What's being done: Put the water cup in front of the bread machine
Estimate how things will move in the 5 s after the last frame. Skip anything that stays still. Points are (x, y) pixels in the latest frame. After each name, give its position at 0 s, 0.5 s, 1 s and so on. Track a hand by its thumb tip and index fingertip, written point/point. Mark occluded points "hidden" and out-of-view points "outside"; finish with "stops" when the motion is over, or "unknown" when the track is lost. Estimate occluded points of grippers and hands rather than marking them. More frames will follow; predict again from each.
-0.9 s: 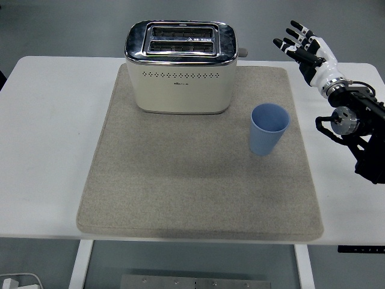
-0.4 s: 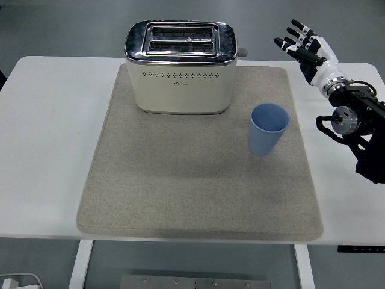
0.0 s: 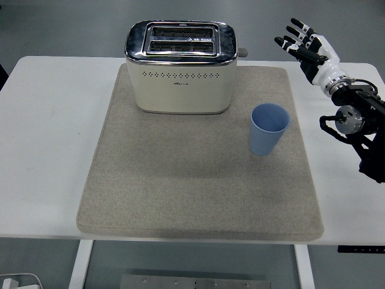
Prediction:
blue plastic cup: (268, 129) (268, 129) (268, 129) (268, 129) (268, 129) (268, 129) (268, 129) (268, 128) (267, 128) (264, 128) (257, 122)
black and white robot hand: (275, 39)/(292, 19) (283, 41)/(298, 20) (311, 46)/(325, 19) (333, 100)/(341, 62) (314, 142)/(318, 100) (292, 152)/(296, 113) (274, 149)/(280, 111) (266, 145)/(273, 108) (259, 144)/(270, 110) (253, 143)/(265, 111) (245, 138)/(259, 107)

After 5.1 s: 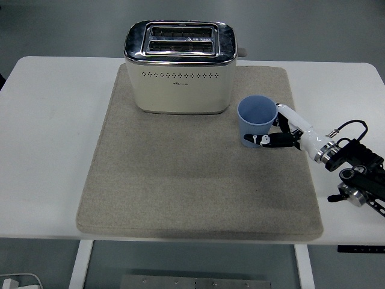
blue plastic cup: (256, 121) (235, 122) (199, 117) (182, 117) (178, 117) (177, 123) (179, 122) stops
black and white robot hand: (244, 137)/(258, 106) (224, 138)/(238, 107) (188, 134)/(202, 100) (172, 133)/(185, 100) (168, 133)/(179, 99) (169, 134)/(172, 94) (178, 132)/(180, 91) (201, 129)/(202, 89) (234, 119)/(238, 79) (263, 88)/(275, 52) (277, 57)/(296, 31)

